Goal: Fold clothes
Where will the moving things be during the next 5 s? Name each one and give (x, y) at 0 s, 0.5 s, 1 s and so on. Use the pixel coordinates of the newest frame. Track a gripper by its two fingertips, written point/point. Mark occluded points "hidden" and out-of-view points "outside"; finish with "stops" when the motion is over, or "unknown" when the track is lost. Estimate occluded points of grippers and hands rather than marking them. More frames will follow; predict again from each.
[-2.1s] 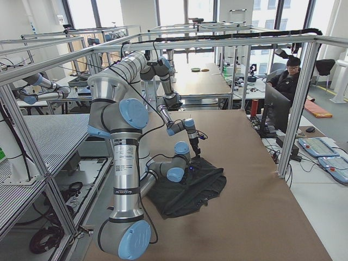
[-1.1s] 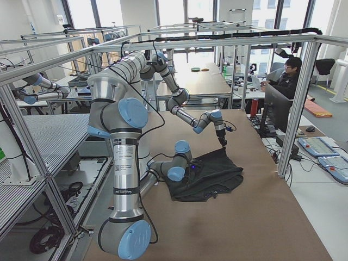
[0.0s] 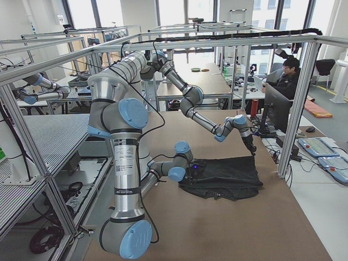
black T-shirt: (222, 177) (221, 178) (221, 178) (221, 178) (221, 178) (221, 178) (215, 180) (210, 183) (207, 184) stops
left gripper: (189, 183)/(192, 182) (189, 179)/(192, 177) (189, 176)/(192, 174) (186, 178)/(188, 175) (183, 179)/(185, 176) (180, 180)/(182, 178) (178, 183)/(180, 181) (176, 186)/(178, 184) (176, 188)/(179, 186) (180, 187)/(182, 185) (183, 186)/(185, 184)
right gripper: (253, 156)/(255, 155) (250, 153)/(252, 152) (248, 150)/(250, 148) (246, 149)/(248, 148) (244, 149)/(246, 147) (241, 148)/(244, 146) stops

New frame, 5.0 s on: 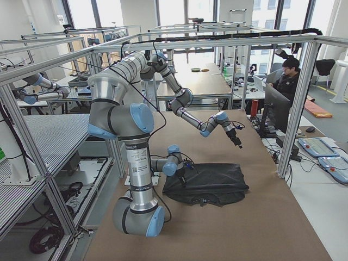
left gripper: (183, 186)/(185, 184) (187, 187)/(189, 186) (184, 192)/(186, 191) (180, 196)/(183, 195) (176, 195)/(179, 194) (172, 195)/(175, 194) (167, 198)/(171, 197) (163, 201)/(167, 201) (161, 202)/(165, 202) (162, 200)/(164, 200) (162, 198)/(164, 199)
right gripper: (240, 148)/(242, 147) (240, 149)/(242, 147) (240, 149)/(242, 148) (240, 149)/(242, 148) (240, 149)/(242, 148) (240, 149)/(243, 147) (240, 150)/(242, 148) (240, 150)/(242, 149) (240, 151)/(242, 149) (239, 151)/(242, 149) (227, 153)/(230, 152)

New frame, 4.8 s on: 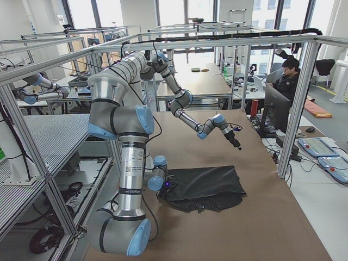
black T-shirt: (203, 188) (203, 188) (202, 188) (202, 188) (202, 188) (202, 187) (203, 187) (204, 186) (205, 185) (212, 186) (217, 186)
left gripper: (162, 199)/(164, 200) (162, 198)/(164, 198) (162, 197)/(164, 197) (162, 196)/(164, 196) (162, 196)/(164, 196) (162, 194)/(164, 195) (165, 188)/(167, 188) (169, 182)/(170, 182) (175, 177)/(176, 177) (197, 180)/(199, 180) (220, 186)/(222, 185)
right gripper: (239, 151)/(241, 149) (215, 156)/(217, 154) (190, 161)/(193, 160) (168, 165)/(172, 165) (165, 166)/(168, 166) (164, 166)/(167, 166) (170, 158)/(172, 158) (176, 151)/(178, 151) (184, 145)/(186, 145) (205, 150)/(207, 149) (225, 155)/(227, 154)

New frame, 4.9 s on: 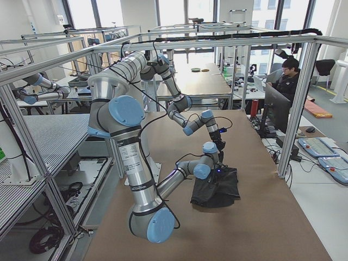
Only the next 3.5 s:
left gripper: (214, 183)/(216, 182) (238, 195)/(239, 193) (240, 195)/(242, 191) (255, 219)/(258, 214) (272, 246)/(276, 241) outside outside outside
right gripper: (220, 153)/(222, 152) (238, 160)/(241, 159) (242, 158)/(244, 156) (237, 143)/(240, 141) (232, 125)/(235, 124) (222, 109)/(226, 108) (215, 103)/(218, 103) (207, 98)/(211, 97)

